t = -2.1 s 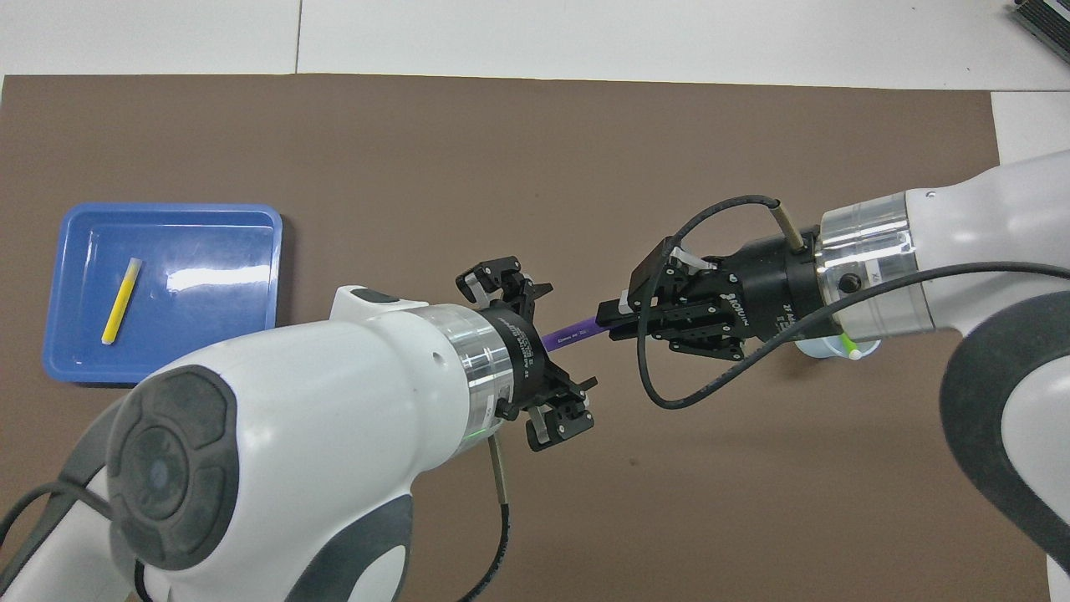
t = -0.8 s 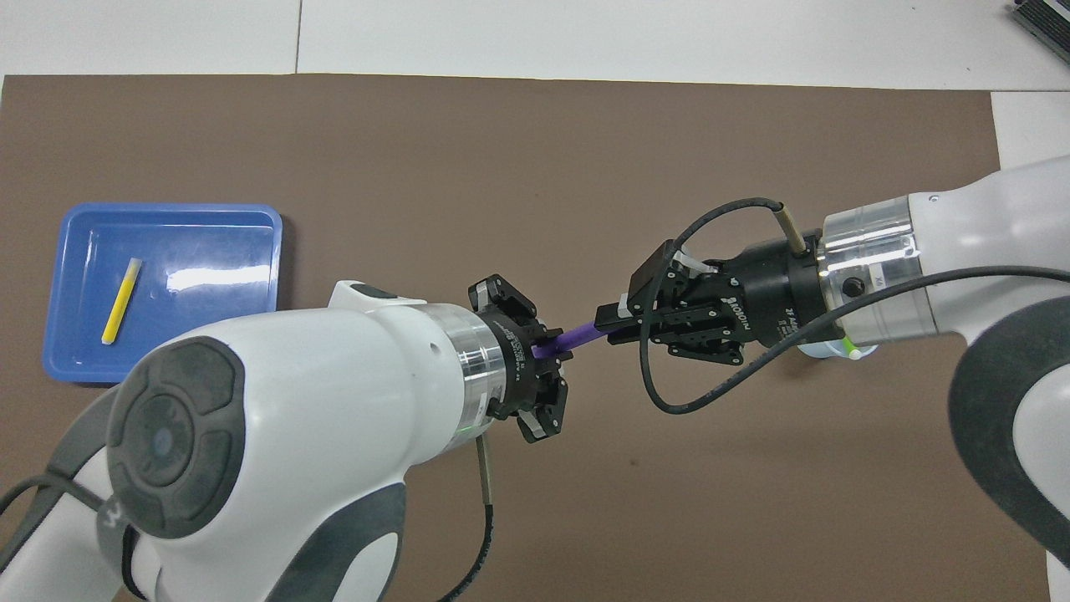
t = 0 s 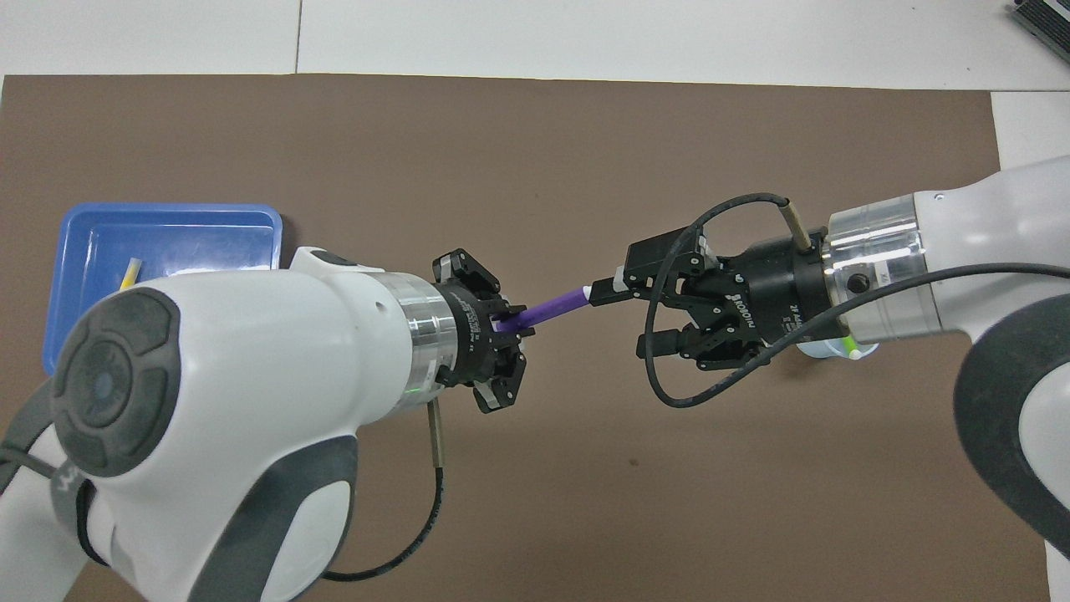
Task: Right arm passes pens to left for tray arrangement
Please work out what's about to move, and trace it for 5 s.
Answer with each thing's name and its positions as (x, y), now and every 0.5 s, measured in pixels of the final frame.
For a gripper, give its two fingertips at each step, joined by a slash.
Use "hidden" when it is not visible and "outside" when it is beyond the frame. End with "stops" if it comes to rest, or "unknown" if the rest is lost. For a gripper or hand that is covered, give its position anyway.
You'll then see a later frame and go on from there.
purple pen: (537, 314) (429, 313) (269, 348) (180, 339) (120, 318) (127, 296) (150, 298) (166, 305) (169, 314) stops
robot's left gripper: (518, 311)/(524, 328) (422, 301)/(423, 318) (269, 333)/(261, 347) (154, 332)/(142, 341) (124, 298)/(110, 302) (138, 280)/(125, 280) (171, 285)/(160, 284) (180, 295)/(169, 295) (180, 304)/(166, 303) (192, 305)/(137, 304) (161, 281)/(95, 303)
robot's right gripper: (639, 345)/(598, 300) (674, 345)/(619, 304) (753, 325)/(685, 322) (813, 317)/(739, 327) (850, 319)/(777, 334) (885, 324)/(814, 343) (899, 331)/(828, 351) (912, 332)/(841, 351) (905, 342)/(836, 362) (892, 345)/(826, 364) (895, 345)/(831, 363)

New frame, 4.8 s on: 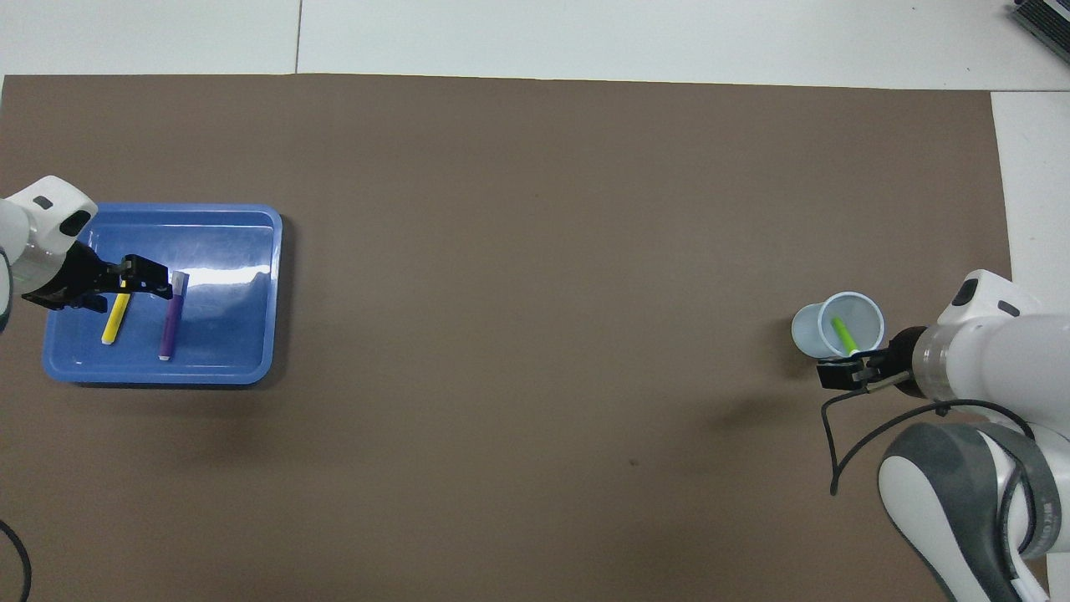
robot's left gripper: (164, 290)/(102, 303) (213, 274)/(149, 309) (252, 260)/(193, 312) (321, 265)/(275, 339) (362, 271)/(328, 362) (348, 279)/(321, 370) (351, 289)/(323, 379) (354, 293)/(325, 382) (352, 292)/(323, 382) (325, 280)/(303, 370) (338, 279)/(324, 367)
robot's right gripper: (893, 347)/(827, 366) (886, 342)/(829, 358) (882, 344)/(831, 358) (875, 347)/(831, 359) (870, 349)/(834, 359) (861, 350)/(844, 355) (861, 348)/(849, 352) (879, 348)/(866, 352) (892, 349)/(879, 352) (916, 350)/(902, 354) (871, 359)/(858, 362)

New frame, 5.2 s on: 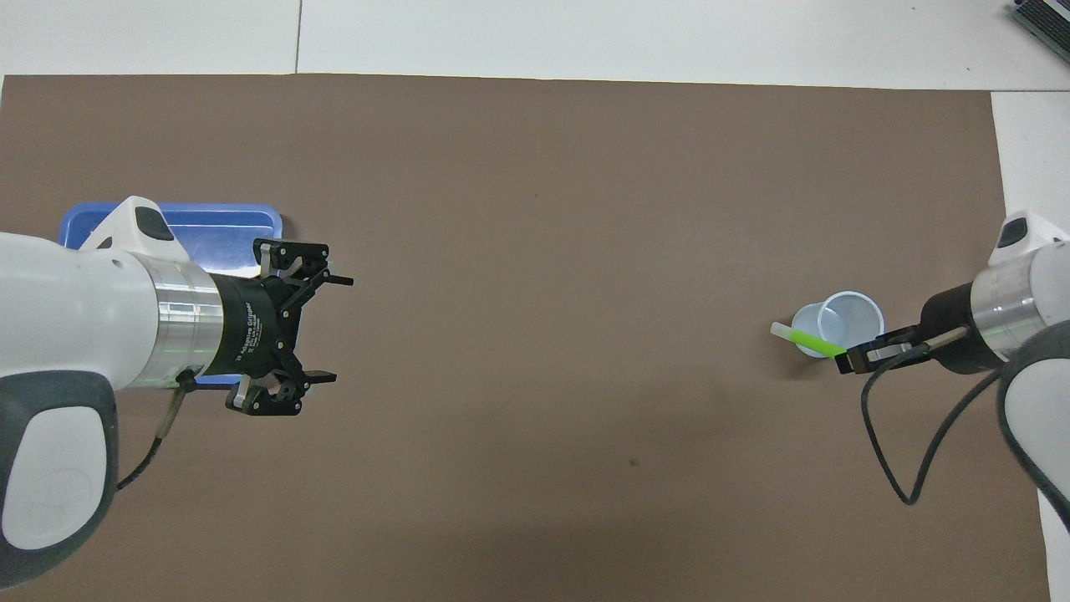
green pen: (814, 343) (755, 346) (693, 356) (634, 372) (613, 387) (612, 395) (610, 400) (609, 401) (604, 397) (580, 387) (497, 357)
robot's left gripper: (343, 281)/(328, 369) (401, 284)/(383, 368) (474, 272)/(470, 359) (553, 307)/(556, 396) (628, 373)/(628, 449) (624, 380)/(623, 429) (618, 384)/(614, 432) (614, 388)/(612, 407) (607, 386)/(605, 404) (589, 377)/(586, 396) (519, 350)/(516, 367)
robot's right gripper: (855, 360)/(843, 363) (804, 361)/(793, 364) (730, 377)/(720, 381) (687, 390)/(680, 395) (664, 401)/(657, 408) (660, 403)/(654, 411) (660, 406)/(653, 413) (658, 410)/(652, 418) (651, 409)/(645, 417) (636, 403)/(629, 410) (677, 386)/(649, 416)

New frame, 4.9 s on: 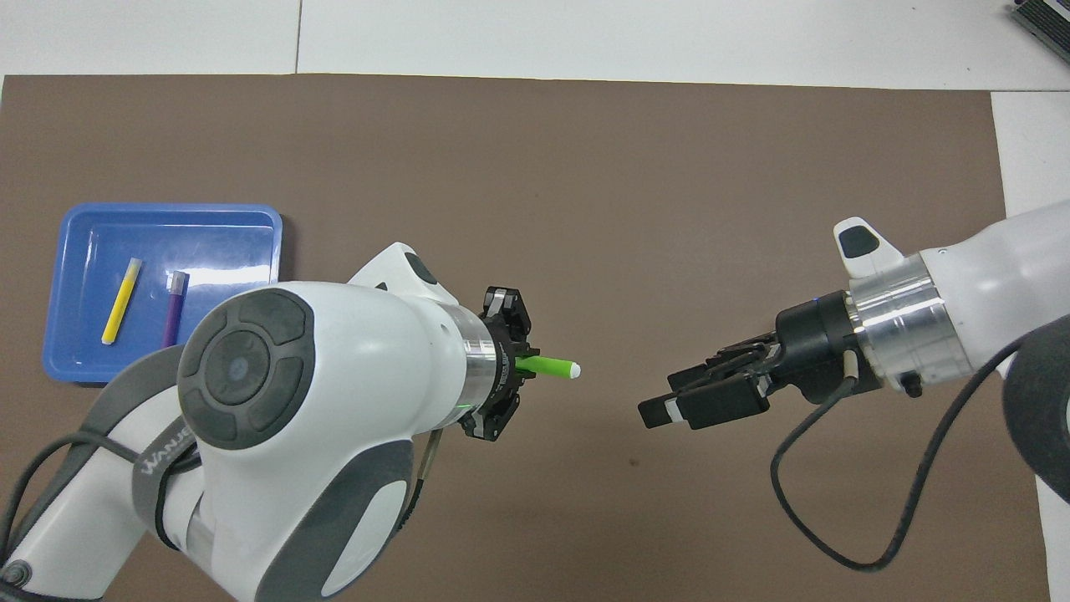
green pen: (520, 361) (387, 335) (264, 320) (189, 313) (191, 289) (211, 288) (218, 298) (224, 303) stops
robot's left gripper: (529, 350)/(527, 367) (404, 326)/(397, 342) (277, 311)/(267, 324) (198, 309)/(184, 314) (203, 293)/(190, 293) (220, 289)/(208, 288) (224, 304)/(212, 303) (236, 304)/(197, 304) (190, 297)/(120, 299) (138, 322)/(53, 328) (95, 329)/(3, 339)
robot's right gripper: (673, 388)/(647, 415) (681, 383)/(651, 416) (730, 367)/(693, 401) (844, 322)/(789, 357) (903, 305)/(833, 335) (973, 299)/(893, 318) (1038, 292)/(949, 303) (1041, 292)/(951, 297) (1018, 295)/(926, 296) (1017, 295)/(925, 296) (1035, 295)/(940, 297)

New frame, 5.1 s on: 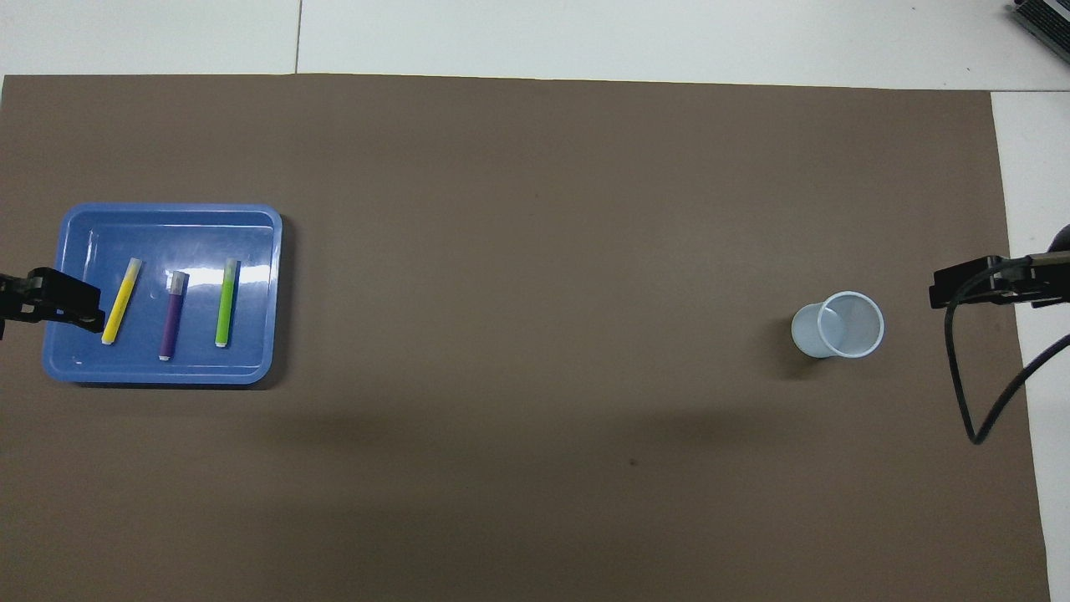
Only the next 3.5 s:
robot's left gripper: (92, 321)/outside (83, 289)/outside (95, 302)/(4, 313) (118, 328)/(31, 339) (108, 306)/(20, 317) (106, 298)/(18, 309) (92, 295)/(1, 307) (96, 292)/(5, 302)

